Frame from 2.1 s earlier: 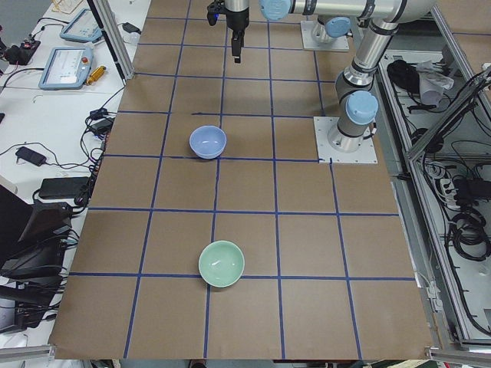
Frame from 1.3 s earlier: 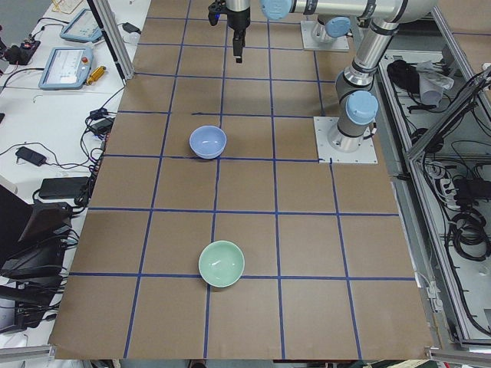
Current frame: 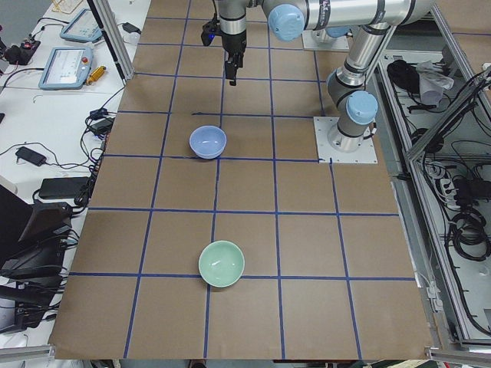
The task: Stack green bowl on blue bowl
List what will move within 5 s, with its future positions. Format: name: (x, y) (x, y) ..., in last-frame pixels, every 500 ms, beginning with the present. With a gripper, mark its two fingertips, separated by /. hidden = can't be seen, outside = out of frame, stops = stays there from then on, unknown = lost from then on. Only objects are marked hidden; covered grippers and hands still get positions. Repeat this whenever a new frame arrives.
robot's left gripper: (233, 84)/(240, 68) (230, 119)/(241, 101) (238, 159)/(252, 140) (245, 193)/(264, 175) (239, 219)/(261, 205) (236, 236)/(260, 225) (235, 249)/(259, 241) (234, 258)/(259, 251) (234, 265)/(258, 257) (233, 269)/(257, 262) (235, 269)/(255, 263)

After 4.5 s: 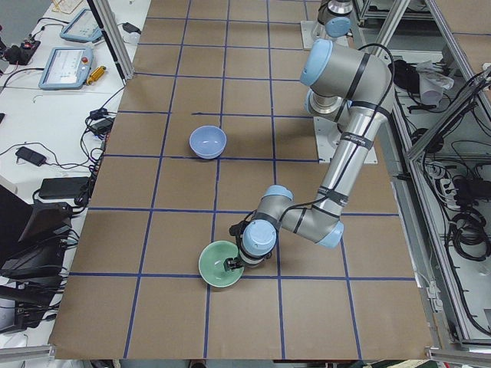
green bowl: (222, 264) (224, 267) (227, 270) (227, 272) (226, 272) (222, 265) (207, 237) (192, 209) (180, 181) (186, 159) (192, 137)
robot's left gripper: (233, 269)/(257, 262) (235, 269)/(255, 263) (242, 270)/(247, 269) (243, 270)/(246, 269) (245, 269)/(247, 268) (244, 265)/(246, 265) (232, 250)/(234, 250) (208, 205)/(210, 205) (198, 164)/(199, 164) (198, 133)/(199, 133) (210, 128)/(211, 128)

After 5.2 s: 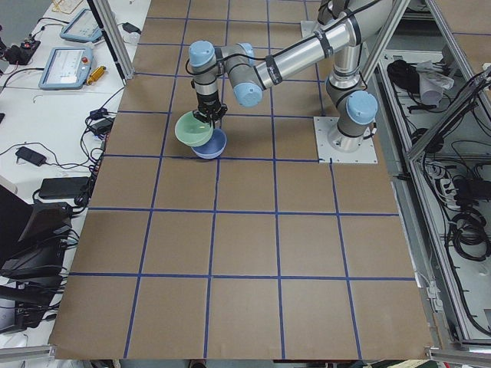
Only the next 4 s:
green bowl: (194, 129) (199, 132) (205, 137) stops
robot's left gripper: (213, 128)/(214, 128) (217, 131)/(218, 130) (218, 131)/(220, 131) (210, 129)/(225, 125) (208, 107)/(226, 98) (222, 84)/(230, 70) (232, 66)/(236, 52) (236, 62)/(239, 47) (236, 62)/(239, 47)

